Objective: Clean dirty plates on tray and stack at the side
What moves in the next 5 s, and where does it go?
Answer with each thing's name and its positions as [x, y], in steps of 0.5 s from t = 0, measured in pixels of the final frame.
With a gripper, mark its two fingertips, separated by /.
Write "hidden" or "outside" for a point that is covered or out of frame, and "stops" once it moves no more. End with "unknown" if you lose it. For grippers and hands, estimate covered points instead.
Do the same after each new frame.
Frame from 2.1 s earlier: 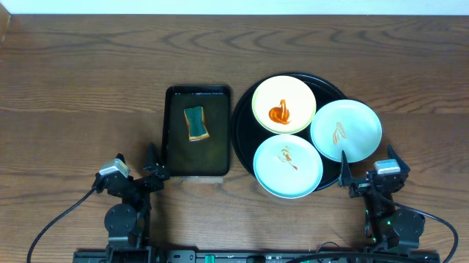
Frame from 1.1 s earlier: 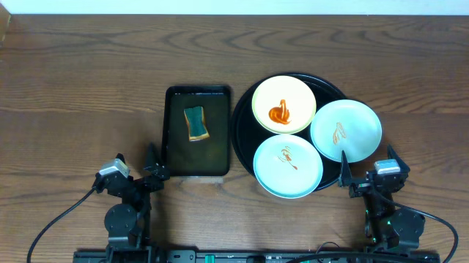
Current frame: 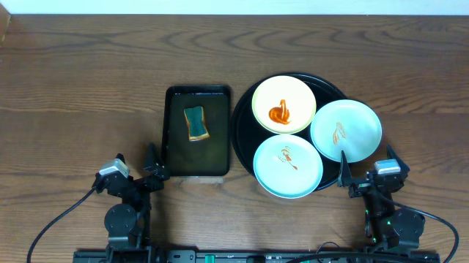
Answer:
robot's left gripper: [123, 159]/[153, 149] [128, 164]/[156, 153] [136, 153]/[165, 143] [139, 149]/[169, 139] [136, 138]/[167, 128] [155, 124]/[185, 117] [179, 129]/[206, 125] [181, 134]/[208, 130] stops
robot's right gripper: [343, 152]/[384, 146] [341, 152]/[380, 149] [344, 140]/[382, 139] [342, 132]/[379, 132] [332, 115]/[365, 113] [319, 157]/[342, 160] [315, 171]/[333, 175] [305, 165]/[331, 173] [305, 163]/[325, 169] [307, 169]/[321, 173] [313, 172]/[315, 173]

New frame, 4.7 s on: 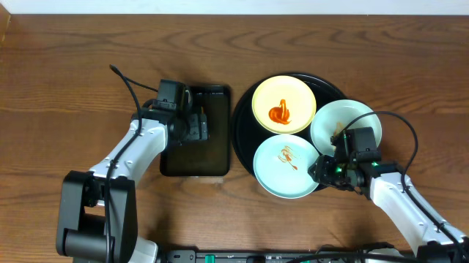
green and orange sponge: [196, 123] [196, 123] [196, 123] [196, 123] [196, 123] [196, 121] [196, 118] [196, 113] [210, 112] [244, 123] [275, 137]
robot's left gripper: [181, 134]/[208, 131] [181, 136]/[208, 132] [181, 136]/[208, 132] [186, 136]/[212, 133] [197, 128]/[212, 127] [202, 130]/[203, 130] [198, 123]/[199, 123] [197, 123]/[199, 123] [199, 109]/[200, 108] [224, 119]/[226, 119] [283, 135]/[285, 135]
robot's right gripper: [309, 171]/[320, 174] [314, 168]/[314, 168] [318, 158]/[318, 158] [313, 156]/[313, 156] [313, 157]/[313, 157] [314, 158]/[314, 158] [314, 158]/[314, 158] [314, 158]/[314, 158] [314, 159]/[314, 159] [314, 161]/[314, 161] [314, 163]/[314, 163]

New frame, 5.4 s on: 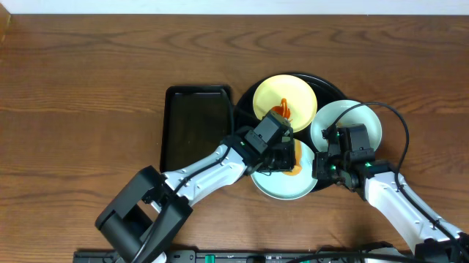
green and orange sponge: [292, 157] [293, 159] [270, 149] [247, 140] [229, 132] [224, 129] stops
light blue plate: [284, 168] [284, 168] [283, 168] [282, 167] [282, 170] [284, 170] [293, 155] [307, 136] [305, 116] [304, 100] [315, 96]
robot's left gripper: [300, 158]/[301, 158] [301, 161]/[303, 160] [274, 152]/[276, 152] [264, 136]/[266, 136] [226, 131]/[228, 130] [223, 130]/[226, 130] stops
robot's right gripper: [314, 163]/[314, 163] [314, 164]/[314, 164] [313, 164]/[313, 164] [313, 164]/[314, 164] [310, 173]/[318, 174] [311, 166]/[311, 166] [325, 141]/[325, 141] [347, 117]/[347, 117] [330, 104]/[330, 104] [325, 91]/[325, 91] [340, 93]/[340, 93]

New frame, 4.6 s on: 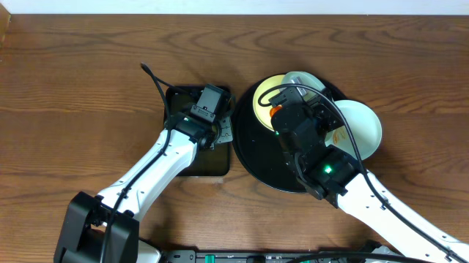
green and orange sponge: [221, 129] [221, 129] [221, 129] [221, 129] [221, 129] [221, 129] [221, 129] [221, 129] [221, 129] [223, 129] [249, 140]
light blue plate: [305, 98] [318, 95] [385, 102] [427, 113] [422, 127] [419, 127] stops
light blue plate: [346, 131] [346, 131] [346, 131] [346, 131] [346, 131] [346, 131] [346, 131] [346, 131] [343, 137] [324, 137] [310, 142]
robot's left gripper: [221, 129]/[223, 129] [221, 129]/[223, 129] [221, 129]/[223, 129] [220, 130]/[223, 130] [220, 130]/[223, 130] [220, 131]/[222, 130] [220, 131]/[222, 130] [220, 131]/[222, 130] [220, 131]/[222, 130] [224, 129]/[225, 129] [259, 136]/[261, 136]
robot's right gripper: [326, 91]/[326, 91] [345, 95]/[345, 95] [412, 102]/[412, 102] [464, 143]/[464, 143] [446, 147]/[447, 150] [395, 125]/[401, 131] [378, 140]/[385, 145] [374, 144]/[377, 146] [371, 150]/[371, 150] [359, 143]/[359, 143] [324, 154]/[324, 154]

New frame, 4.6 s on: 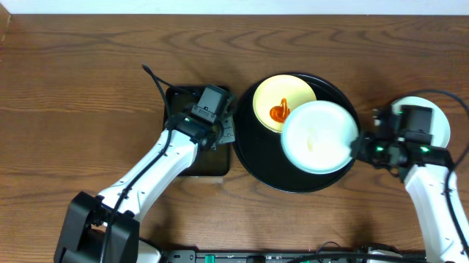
green and orange sponge: [224, 129] [255, 143] [287, 157] [296, 158] [290, 151] [265, 137] [248, 128] hidden hidden hidden hidden
light blue plate: [320, 137] [307, 143] [294, 150] [289, 152] [289, 151] [289, 149] [296, 142] [313, 139] [329, 137] [337, 110] [334, 91]
robot's left gripper: [226, 129]/[228, 129] [266, 139]/[268, 139] [302, 156]/[304, 156] [296, 158]/[298, 159] [289, 154]/[291, 154] [268, 136]/[270, 136] [222, 125]/[224, 125] [202, 121]/[203, 120] stops
robot's right gripper: [348, 145]/[348, 145] [323, 156]/[323, 156] [319, 157]/[319, 157] [319, 159]/[319, 159] [319, 160]/[319, 160] [319, 158]/[319, 158] [327, 144]/[327, 144] [346, 140]/[346, 140] [362, 123]/[362, 123] [369, 101]/[369, 101] [357, 80]/[357, 80]

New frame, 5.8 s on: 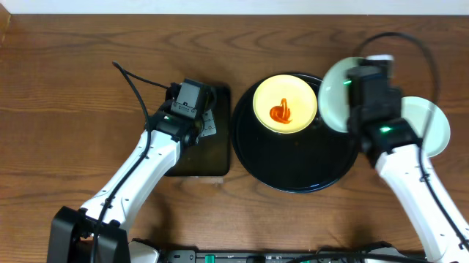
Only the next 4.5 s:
light blue plate: [347, 95] [400, 104] [398, 103] [384, 95] [380, 90] [378, 88] [382, 93] [396, 104] [406, 114] [414, 123]
robot's right gripper: [387, 91]/[387, 91] [444, 116]/[444, 116] [436, 113]/[444, 119] [387, 98]/[392, 102] [402, 96]/[410, 102] [393, 105]/[401, 113] [395, 114]/[400, 119] [412, 128]/[412, 128] [433, 143]/[434, 145] [430, 110]/[435, 117]

